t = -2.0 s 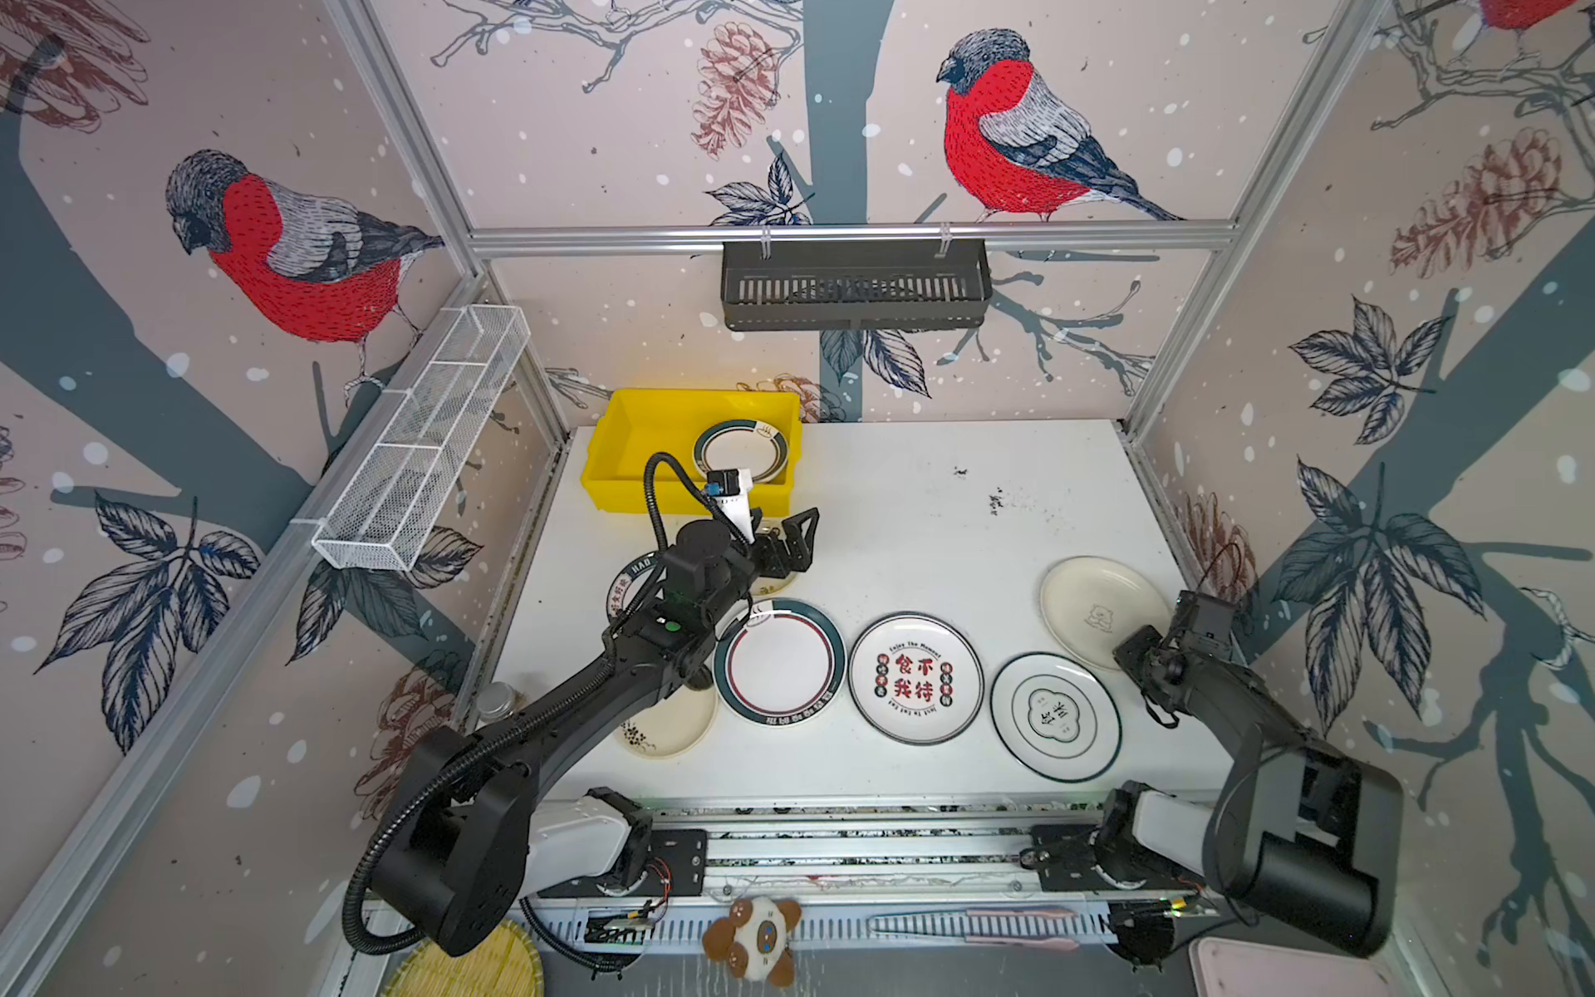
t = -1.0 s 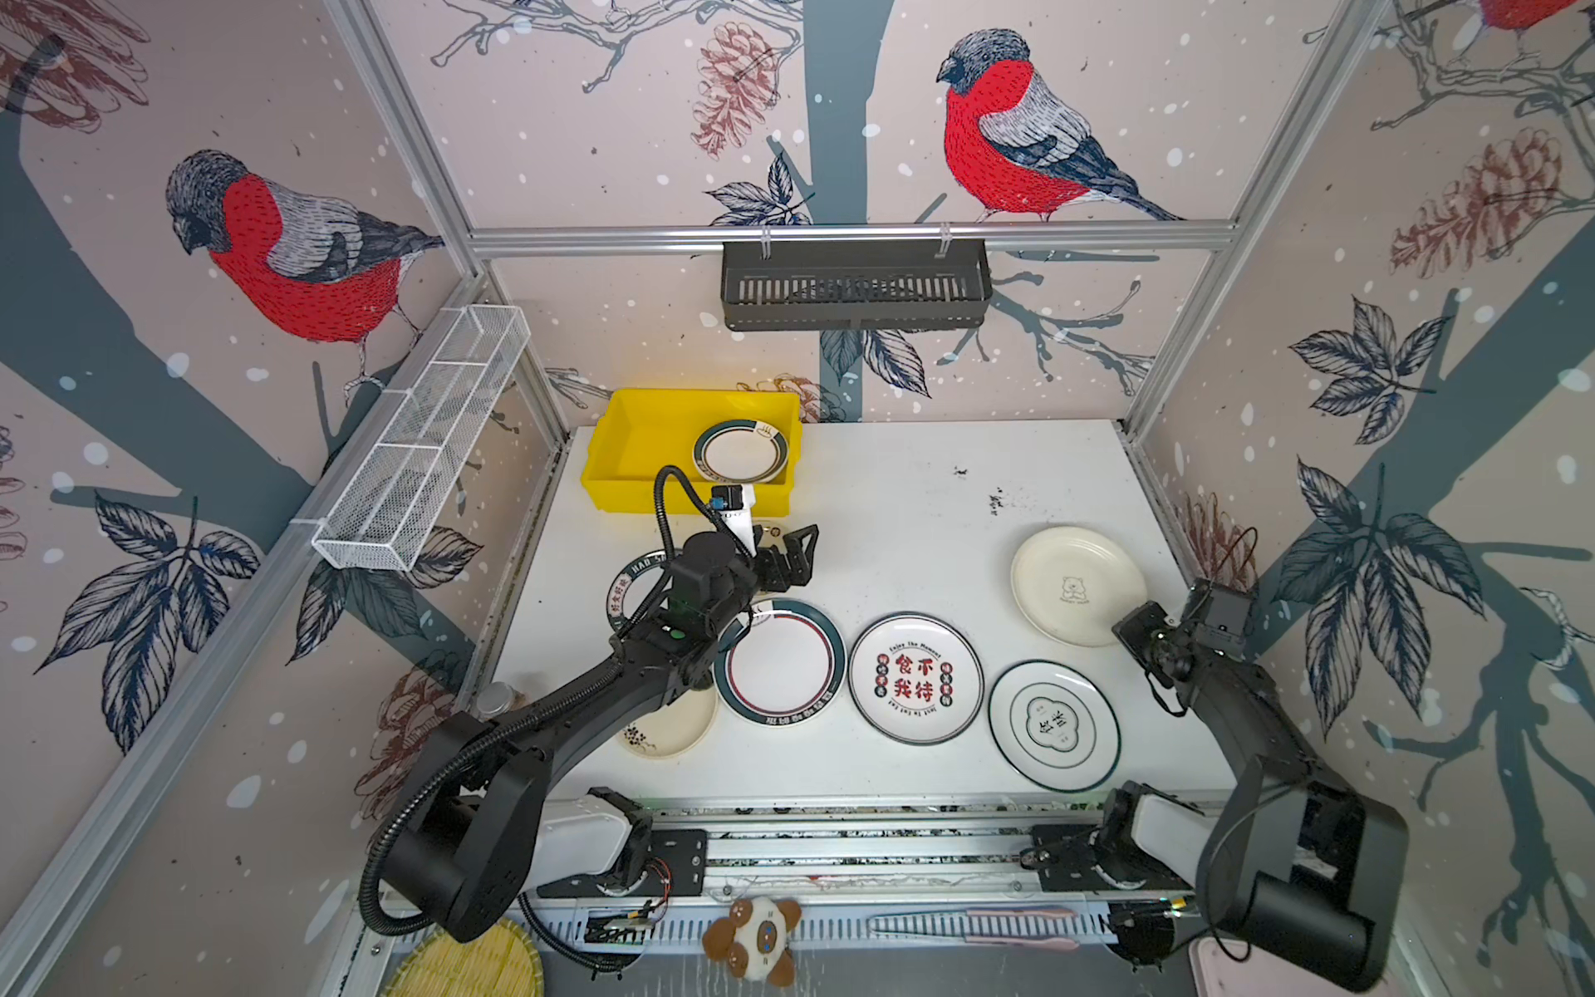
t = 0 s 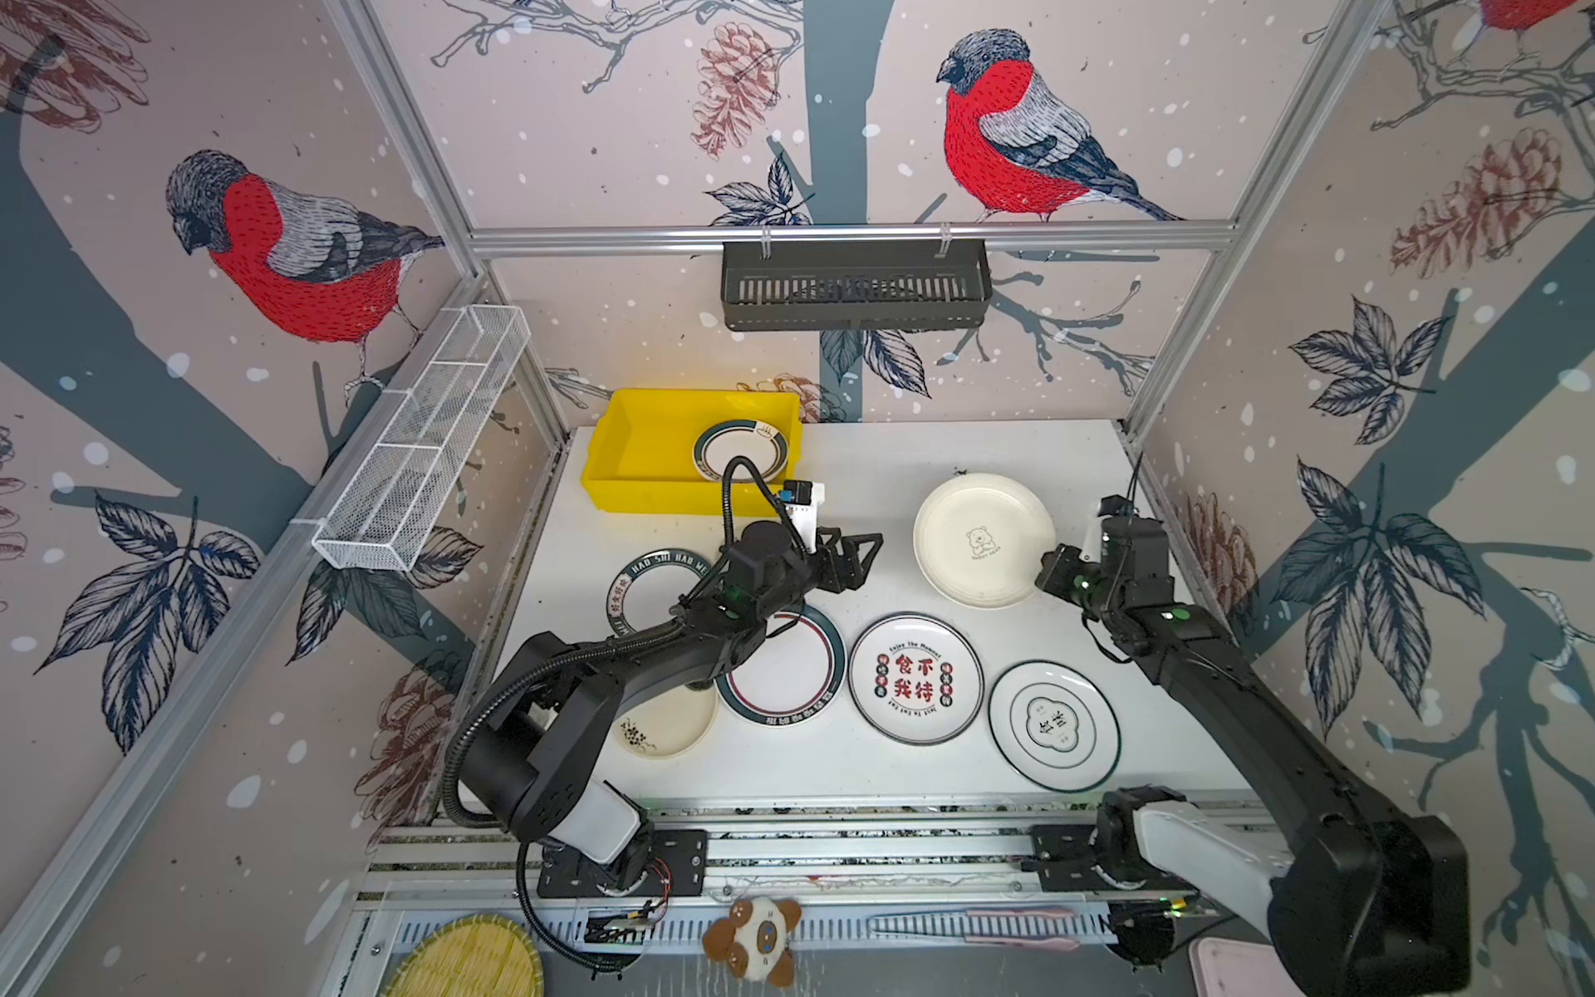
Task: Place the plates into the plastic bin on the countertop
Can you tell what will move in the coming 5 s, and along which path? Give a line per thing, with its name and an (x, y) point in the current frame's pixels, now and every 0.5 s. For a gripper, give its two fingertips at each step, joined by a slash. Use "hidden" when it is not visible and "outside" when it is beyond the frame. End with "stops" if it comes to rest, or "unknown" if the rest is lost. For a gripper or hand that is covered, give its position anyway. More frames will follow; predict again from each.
large cream plate: (984, 538) (961, 539) (952, 544) (952, 550) (948, 540) (909, 500) (801, 446) (728, 422) (729, 432) (730, 441) (735, 449)
robot's left gripper: (842, 531)/(881, 538) (875, 533)/(898, 536) (889, 535)/(902, 537) (895, 538)/(898, 538) (896, 532)/(900, 533) (854, 492)/(858, 492) (728, 447)/(732, 446) (673, 425)/(677, 424) (684, 442)/(687, 441) (686, 444)/(693, 441) (676, 446)/(711, 435)
robot's right gripper: (1042, 556)/(1044, 556) (1021, 550)/(1022, 550) (1013, 548)/(1014, 548) (1006, 547)/(1014, 548) (983, 543)/(1036, 550) (993, 548)/(1046, 554) (997, 548)/(1051, 555) (1002, 552)/(1057, 560) (1012, 563)/(1069, 576) (1022, 565)/(1078, 583) (1019, 568)/(1075, 590)

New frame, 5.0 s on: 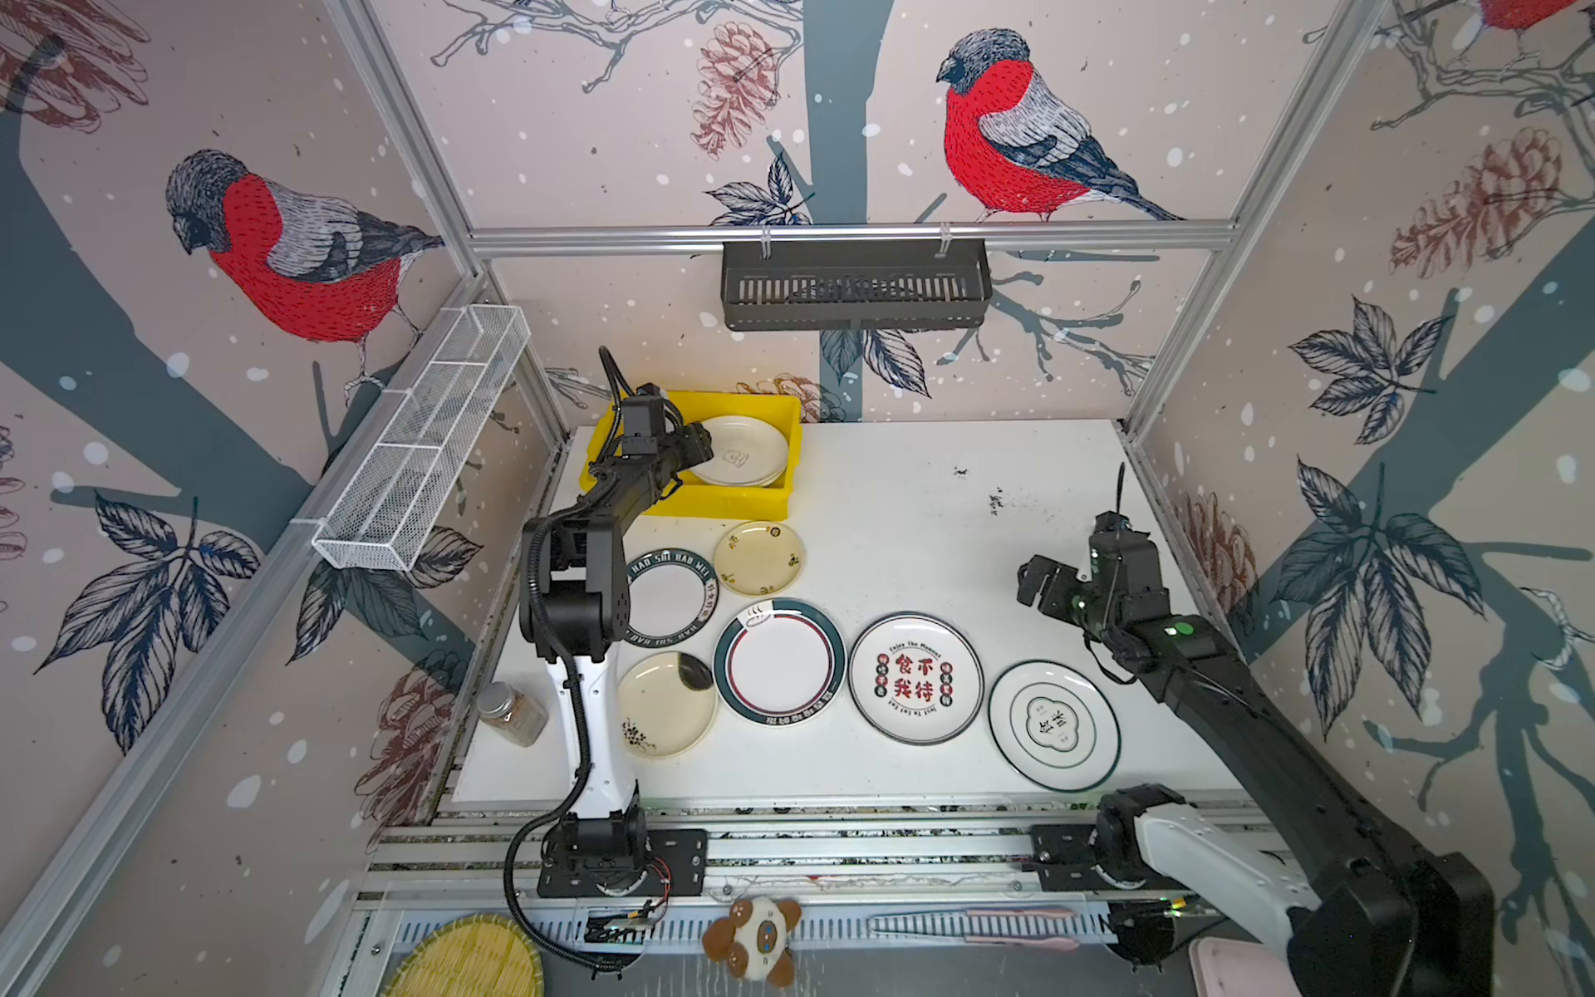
white plate with thin dark rim: (1054, 723) (1054, 723) (1054, 723) (1054, 723) (1054, 723) (1054, 723) (1052, 712) (1050, 701) (1049, 693) (1047, 672) (1038, 634)
robot's left gripper: (678, 446)/(710, 435) (670, 446)/(718, 432) (686, 454)/(738, 443) (715, 474)/(769, 469) (721, 485)/(773, 479) (726, 487)/(779, 481) (723, 485)/(777, 480) (721, 487)/(775, 482) (721, 493)/(774, 488) (729, 499)/(783, 496) (736, 501)/(790, 500)
robot's right gripper: (1021, 568)/(1076, 591) (1006, 595)/(1061, 617) (990, 630)/(1045, 655) (986, 669)/(1040, 699) (985, 648)/(1030, 684) (987, 631)/(1027, 670) (989, 625)/(1029, 664) (991, 609)/(1030, 648) (991, 605)/(1031, 643) (994, 592)/(1033, 630) (980, 559)/(1019, 595)

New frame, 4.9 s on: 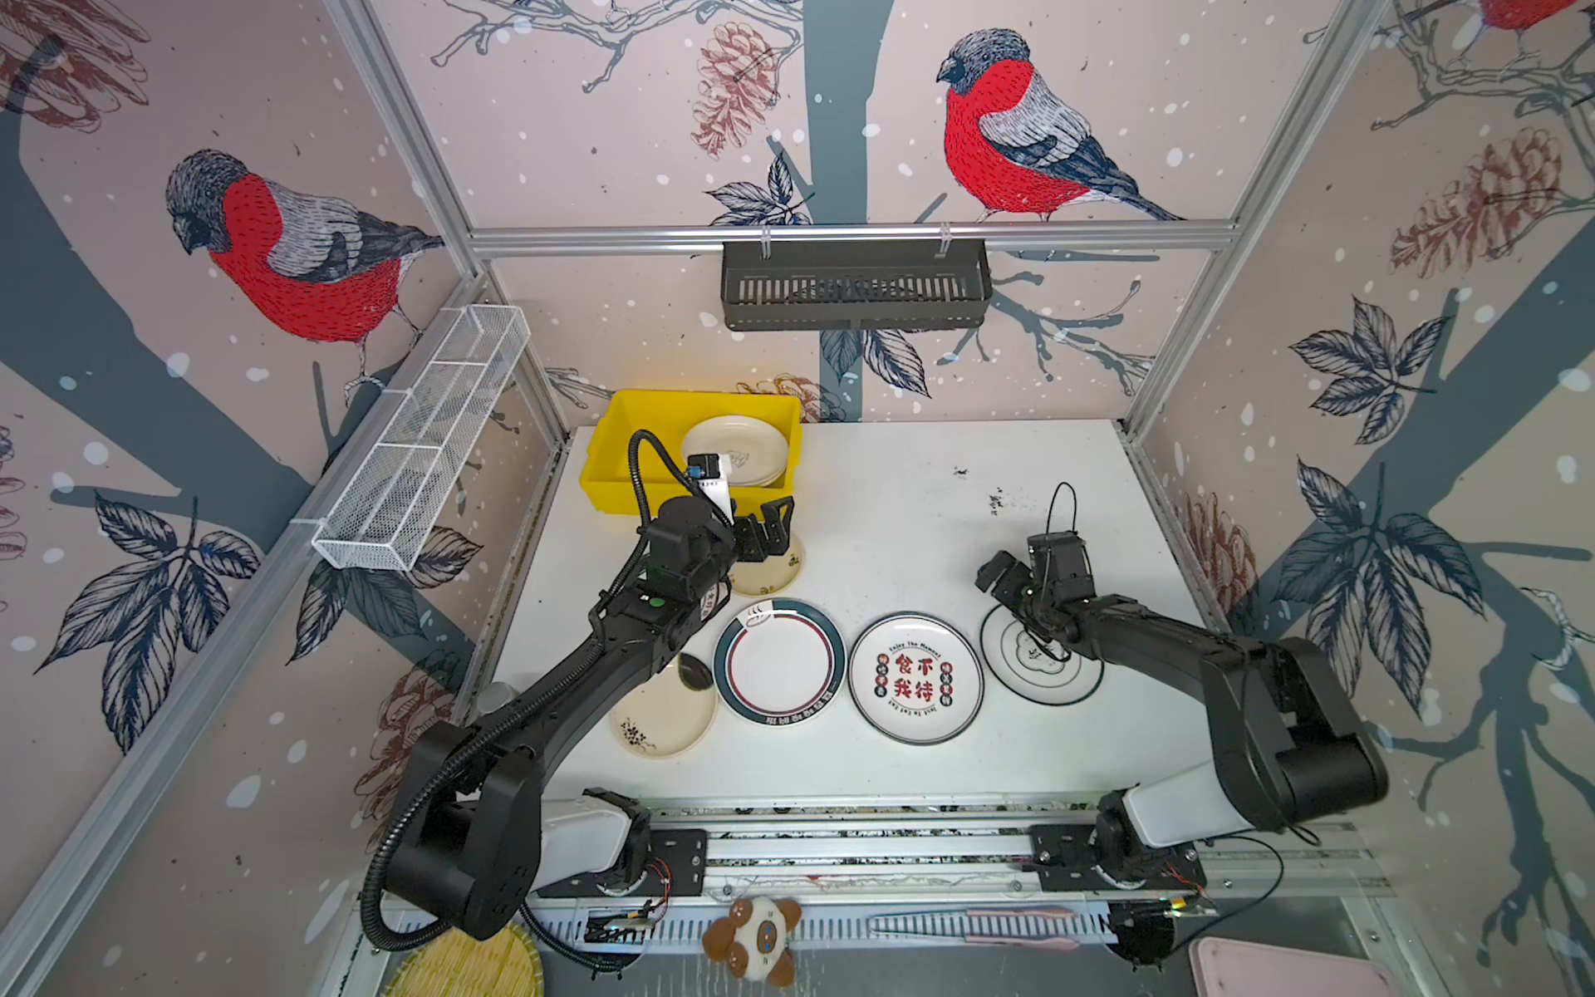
white plate with thin dark rim: (1042, 648) (1027, 596) (1019, 581) (1019, 581) (1019, 581) (1019, 581) (1019, 581) (1019, 581) (1013, 577) (1010, 560) (999, 552)
robot's left gripper: (736, 502)/(791, 500) (738, 505)/(792, 504) (738, 506)/(793, 505) (762, 513)/(816, 516) (797, 518)/(849, 527) (816, 515)/(868, 526) (826, 515)/(877, 526) (821, 517)/(873, 527) (823, 511)/(875, 522) (828, 517)/(877, 527) (880, 519)/(913, 529)
robot's right gripper: (982, 567)/(1021, 602) (959, 526)/(995, 558) (954, 505)/(993, 533) (1013, 532)/(1056, 565) (1052, 598)/(1091, 637) (1048, 625)/(1069, 653) (1051, 625)/(1061, 642) (1047, 617)/(1050, 626) (1046, 611)/(1046, 613) (1048, 600)/(1049, 601) (1027, 562)/(1028, 563)

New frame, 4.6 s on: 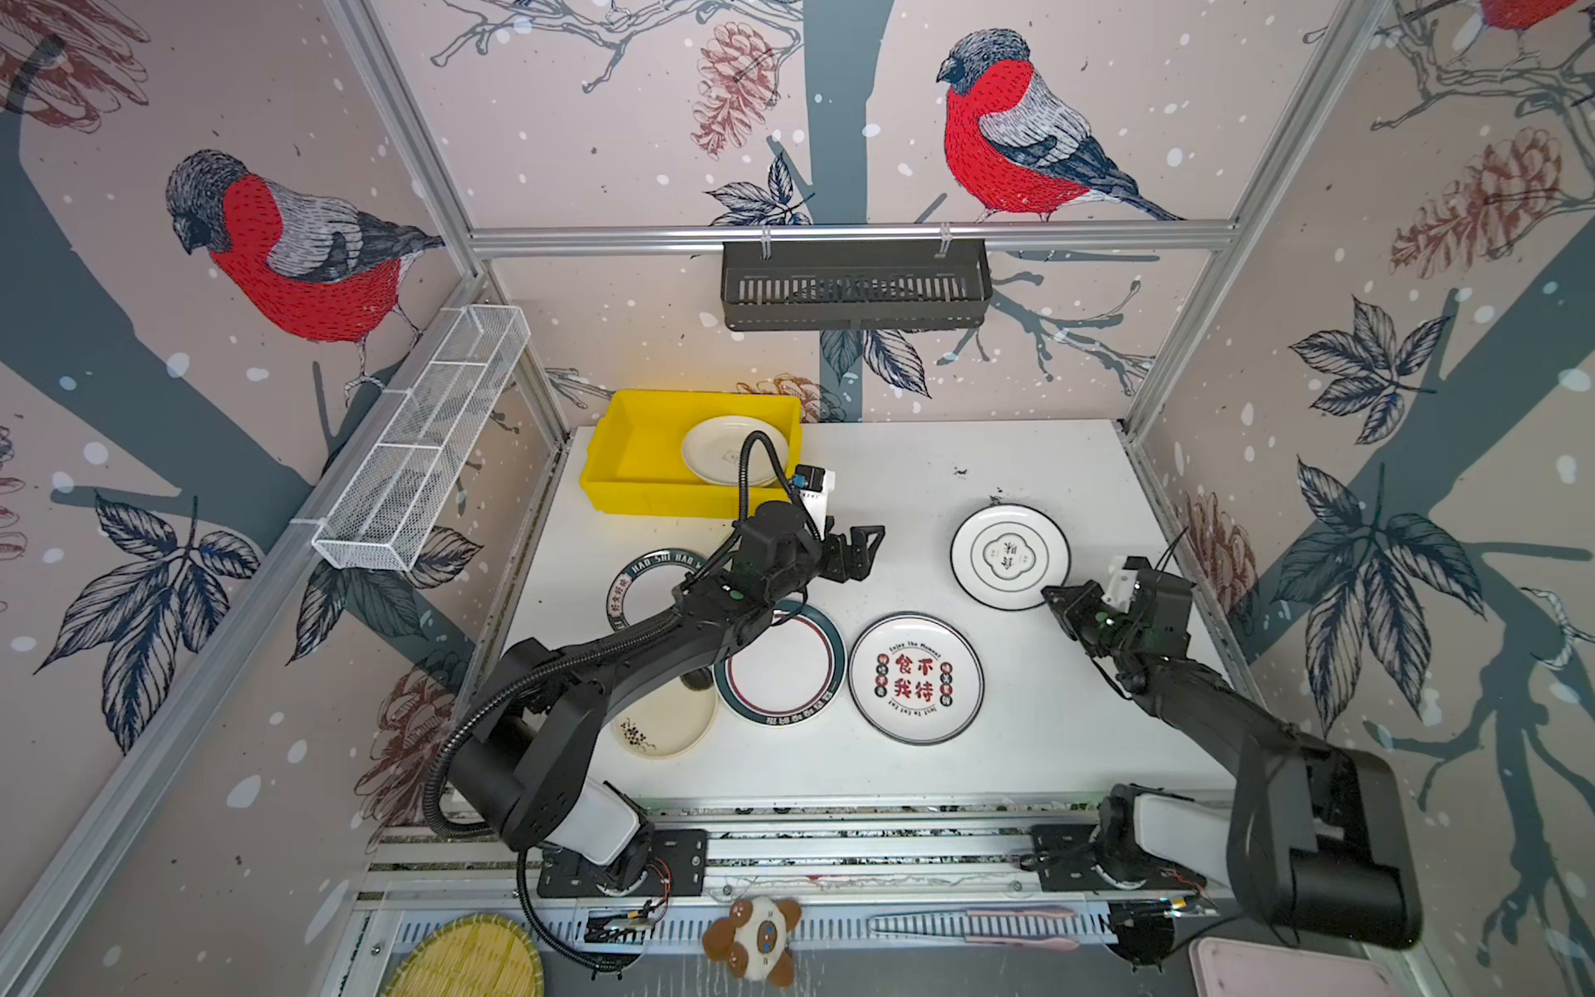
white plate with thin dark rim: (1009, 556) (997, 551) (984, 547) (974, 543) (974, 541) (976, 540) (979, 538) (930, 500) (867, 463) (751, 435) (724, 436)
robot's left gripper: (836, 520)/(883, 530) (887, 517)/(917, 526) (915, 526)/(934, 532) (925, 527)/(943, 532) (910, 512)/(929, 518) (916, 523)/(931, 527) (928, 521)/(931, 521) (911, 514)/(913, 514) (820, 444)/(823, 444) (701, 433)/(704, 432) (689, 435)/(691, 434)
robot's right gripper: (1045, 587)/(1046, 588) (1027, 562)/(1027, 562) (1020, 568)/(1021, 569) (1018, 569)/(1019, 570) (1020, 567)/(1021, 568) (1020, 567)/(1021, 567) (1023, 567)/(1024, 569) (1010, 559)/(1037, 577) (1020, 548)/(1053, 565) stops

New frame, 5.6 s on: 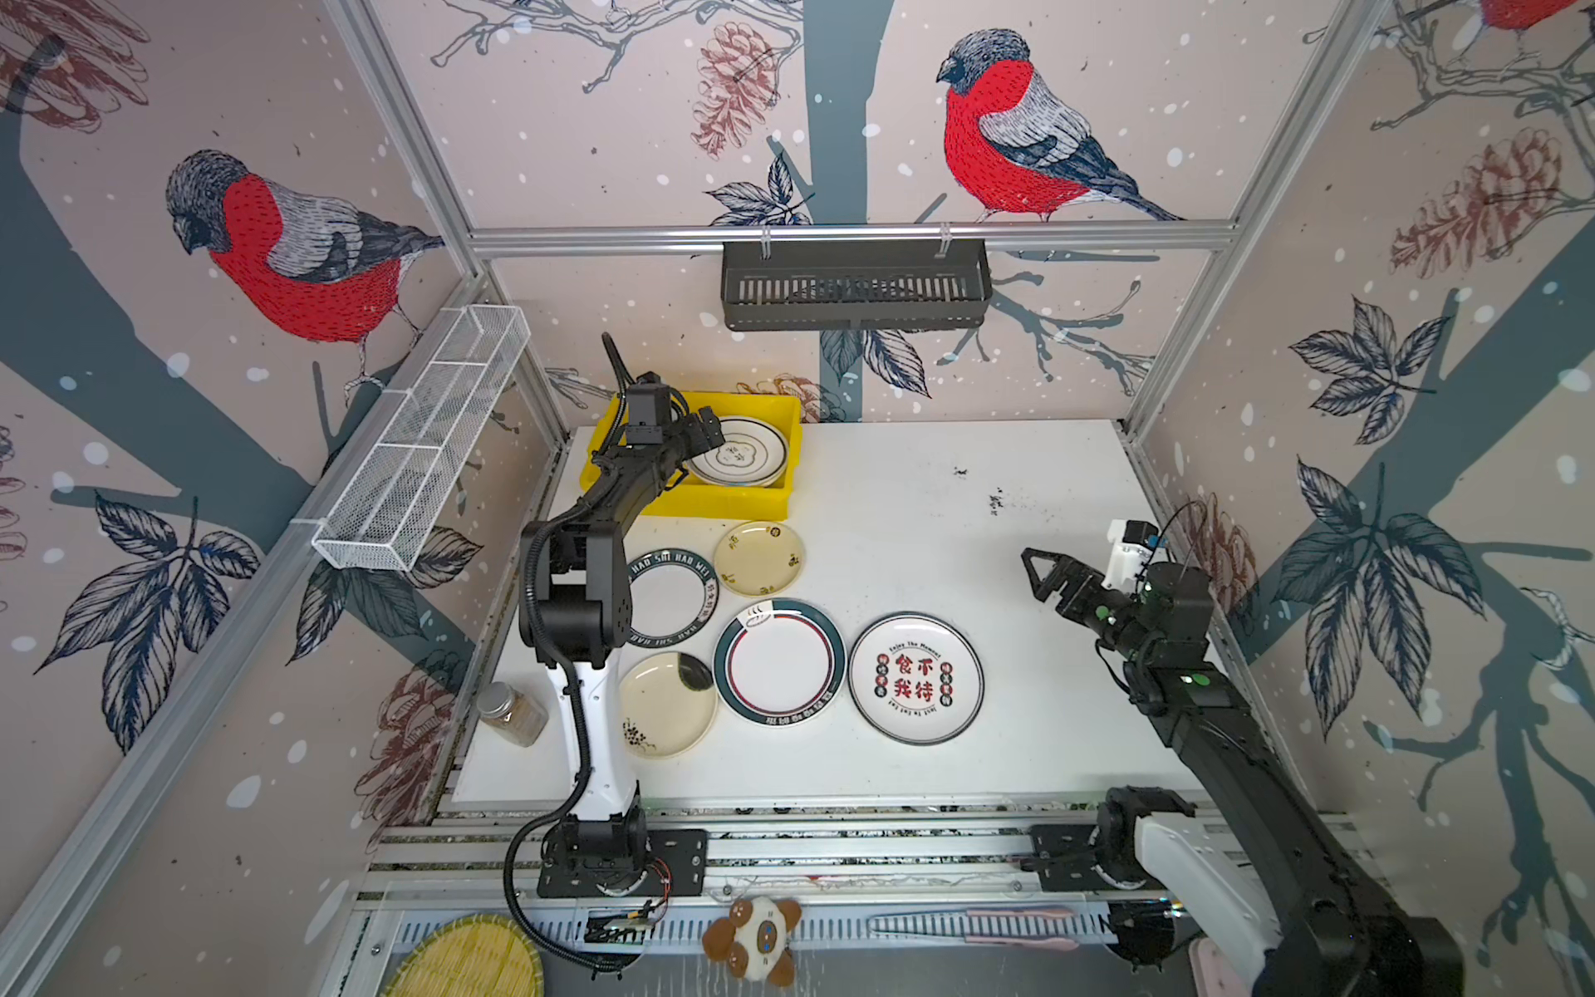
white plate with red characters: (915, 678) (915, 678) (915, 678) (915, 678) (915, 678) (915, 678) (915, 673) (917, 666) (921, 652) (930, 628) (927, 619)
robot's left gripper: (674, 439)/(719, 421) (671, 458)/(723, 442) (703, 522)/(759, 516) (750, 572)/(803, 579) (770, 587)/(820, 599) (777, 595)/(825, 608) (781, 597)/(828, 609) (785, 599)/(831, 612) (792, 598)/(837, 611) (800, 604)/(840, 617) (813, 609)/(841, 616)
robot's right gripper: (1026, 554)/(1064, 571) (1018, 576)/(1048, 600) (989, 562)/(1024, 582) (971, 608)/(1003, 623) (968, 638)/(992, 650) (971, 658)/(984, 666) (972, 668)/(977, 671) (974, 667)/(976, 668) (983, 653)/(985, 653) (992, 636)/(993, 637) (988, 624)/(989, 625)

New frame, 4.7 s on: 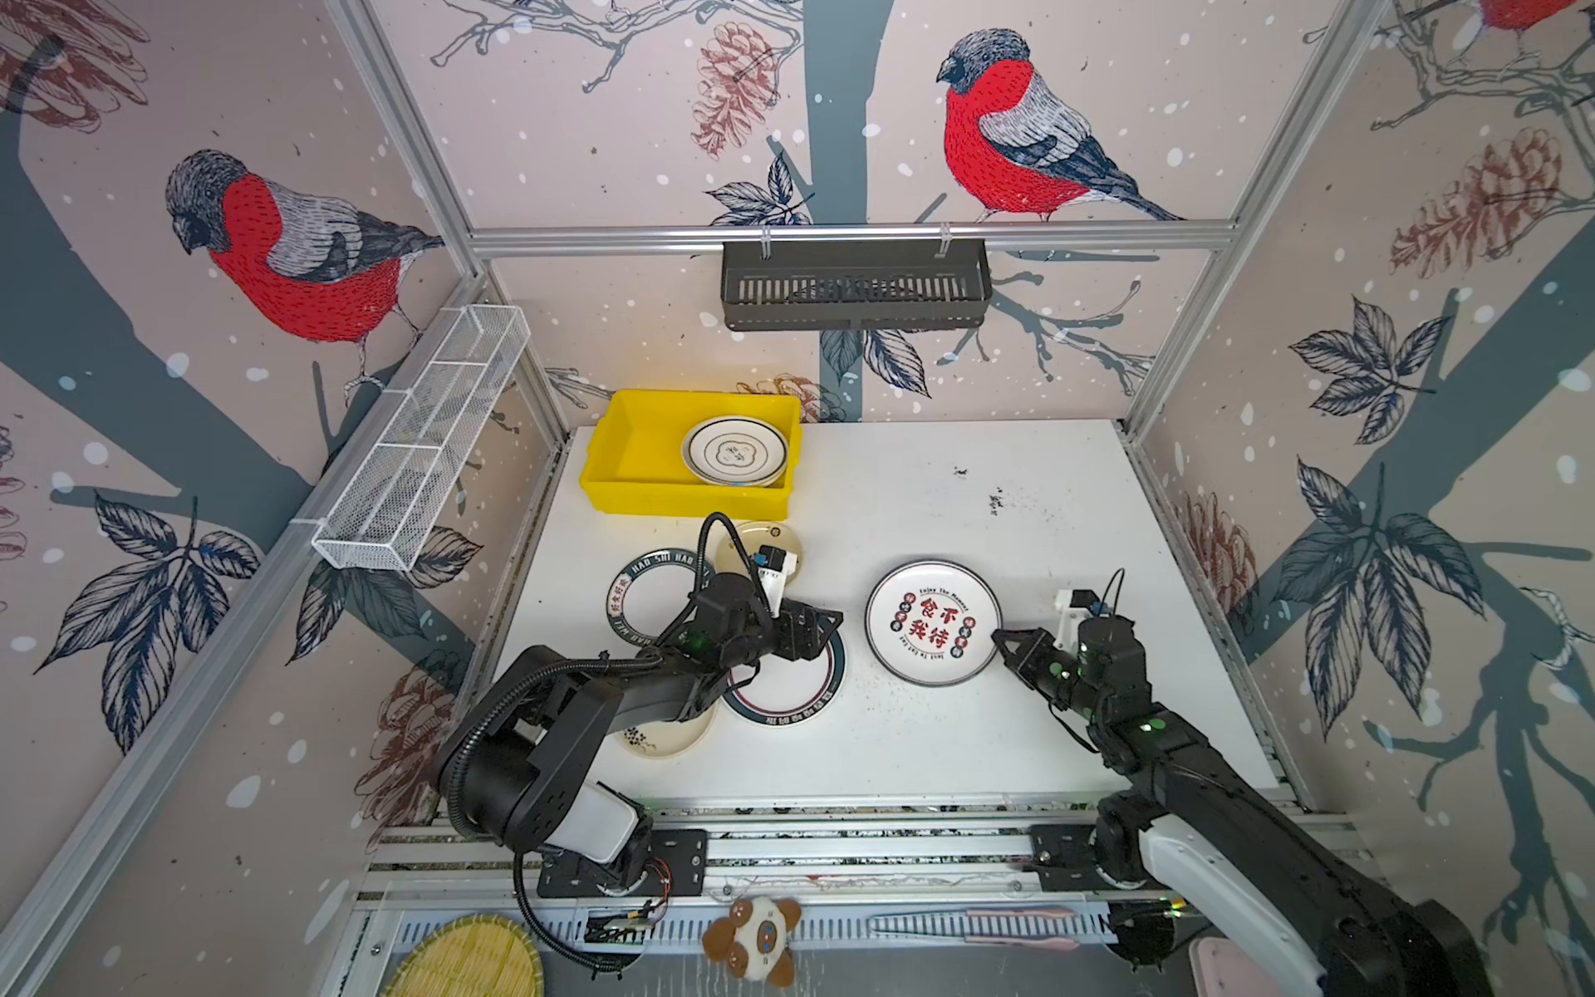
white plate with red characters: (932, 623) (924, 616) (914, 610) (899, 607) (889, 605) (884, 604) (854, 564) (791, 478) (744, 425) (740, 430) (733, 446)
robot's left gripper: (805, 607)/(841, 618) (816, 610)/(843, 617) (826, 610)/(849, 616) (836, 611)/(852, 616) (842, 609)/(845, 610) (841, 605)/(843, 606) (825, 572)/(827, 572) (758, 468)/(761, 468) (705, 440)/(708, 438) (709, 444)/(713, 442) (701, 439)/(741, 423)
robot's right gripper: (992, 631)/(994, 632) (986, 623)/(987, 624) (977, 616)/(978, 617) (960, 617)/(961, 618) (949, 612)/(951, 612) (941, 610)/(950, 615) (939, 580)/(972, 595) (963, 577)/(1000, 591) (975, 590)/(1012, 604) stops

